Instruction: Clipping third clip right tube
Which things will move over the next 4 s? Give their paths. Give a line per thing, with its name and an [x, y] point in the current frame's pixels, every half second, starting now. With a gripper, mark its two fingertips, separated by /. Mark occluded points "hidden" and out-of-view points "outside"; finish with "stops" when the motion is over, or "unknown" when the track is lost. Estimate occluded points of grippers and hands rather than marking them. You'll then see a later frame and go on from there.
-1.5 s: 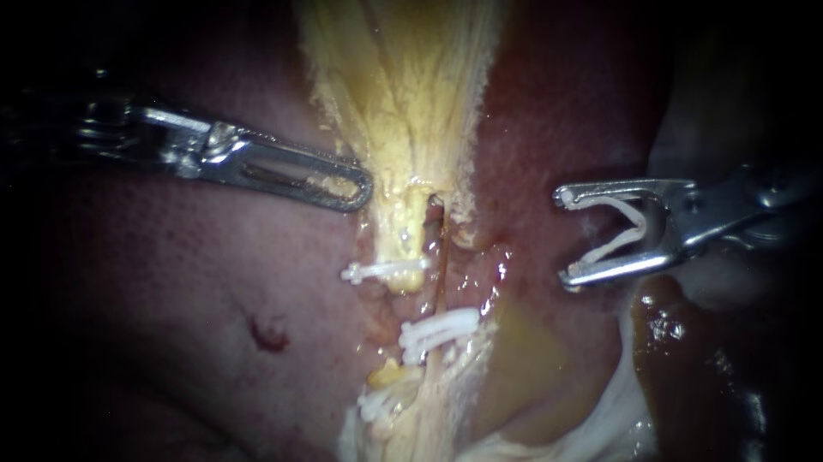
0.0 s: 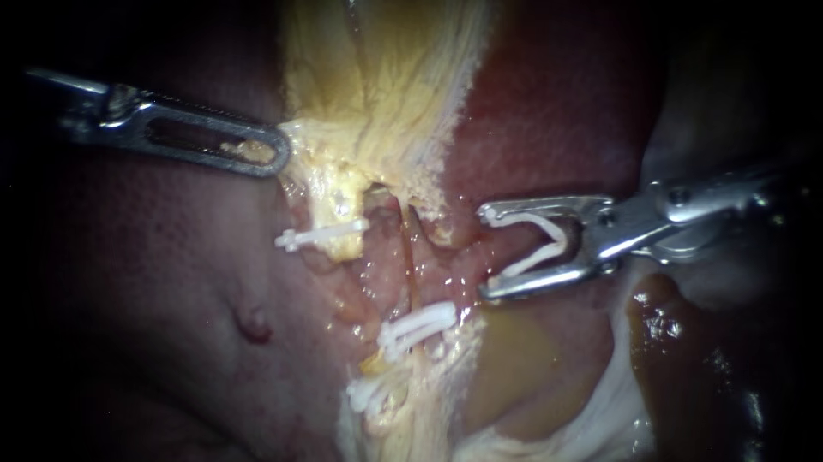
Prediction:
white surgical clip: [529, 245] [474, 242] [441, 245] [425, 252] [423, 262] [434, 259] [434, 252] [433, 246] [442, 250]
thin reddish tube: [411, 263] [411, 263] [411, 263] [413, 264] [416, 265] [425, 264] [427, 261] [432, 264] [437, 266]
right gripper: [481, 212]/[482, 294] [432, 215]/[430, 286] [398, 219]/[398, 283] [378, 227]/[383, 289] [372, 236]/[381, 307] [376, 234]/[389, 304] [377, 235]/[386, 286] [378, 249]/[381, 262] [386, 253]/[388, 269]

